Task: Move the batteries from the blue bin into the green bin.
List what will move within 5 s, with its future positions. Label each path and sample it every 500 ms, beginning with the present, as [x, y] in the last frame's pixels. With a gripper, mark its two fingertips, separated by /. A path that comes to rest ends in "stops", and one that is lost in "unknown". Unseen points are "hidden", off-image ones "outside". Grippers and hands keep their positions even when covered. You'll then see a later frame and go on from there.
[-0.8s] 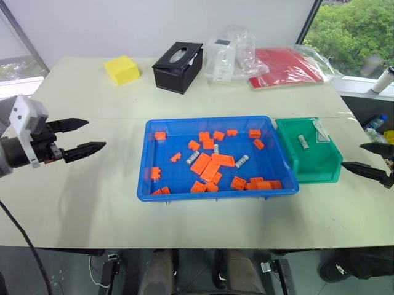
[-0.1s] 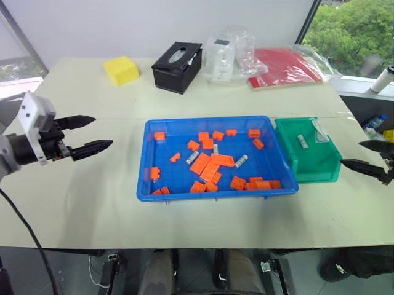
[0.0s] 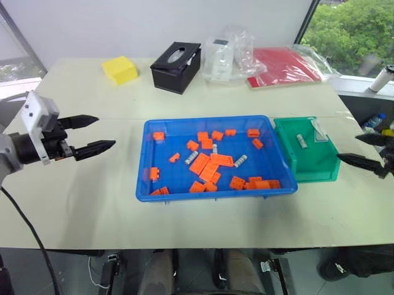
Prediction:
grey battery: [191, 158] [191, 158] [188, 158] [188, 159] [188, 160] [203, 138] [270, 112] [308, 150] hidden hidden [306, 169]
grey battery: [215, 151] [215, 151] hidden hidden hidden hidden [232, 151] [232, 151] [232, 151] [230, 152] [275, 154]
left gripper: [99, 119]/[116, 141] [137, 136]/[145, 165] [139, 142]/[147, 171] [142, 138]/[150, 168] [144, 136]/[152, 166] [150, 140]/[157, 171] [162, 144]/[167, 175] [167, 141]/[172, 172] [167, 140]/[172, 171] [167, 140]/[172, 170] [169, 139]/[175, 169]
right gripper: [355, 137]/[336, 155] [210, 117]/[208, 146] [183, 144]/[180, 169] [186, 149]/[187, 166] [188, 154]/[190, 164] [204, 135]/[202, 141] [269, 113]/[267, 117] [276, 123]/[274, 126] [240, 133]/[236, 143] [229, 140]/[224, 155] [281, 130]/[271, 150]

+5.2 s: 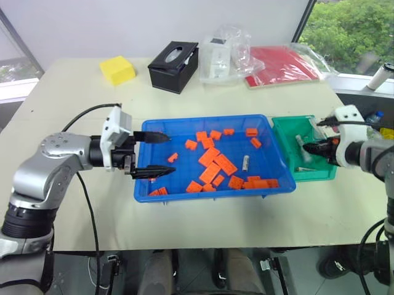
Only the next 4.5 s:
grey battery: [306, 155] hidden hidden hidden hidden hidden [303, 163] [303, 163] [305, 163] [310, 165]
grey battery: [246, 163] [246, 163] [246, 163] [246, 163] hidden hidden [256, 173] [256, 167] [266, 161] [325, 133]
left gripper: [171, 139]/[177, 169] [171, 138]/[177, 168] [171, 135]/[176, 165] [172, 132]/[177, 163] [172, 131]/[177, 162] [172, 131]/[177, 161] [170, 130]/[176, 160] [167, 127]/[173, 157] [167, 126]/[174, 156] [166, 129]/[172, 159]
right gripper: [316, 124]/[302, 147] [276, 135]/[263, 155] [249, 145]/[241, 162] [240, 150]/[240, 168] [239, 149]/[235, 168] [250, 154]/[248, 173] [255, 157]/[256, 177] [253, 161]/[255, 176] [259, 157]/[258, 164] [306, 122]/[303, 127]

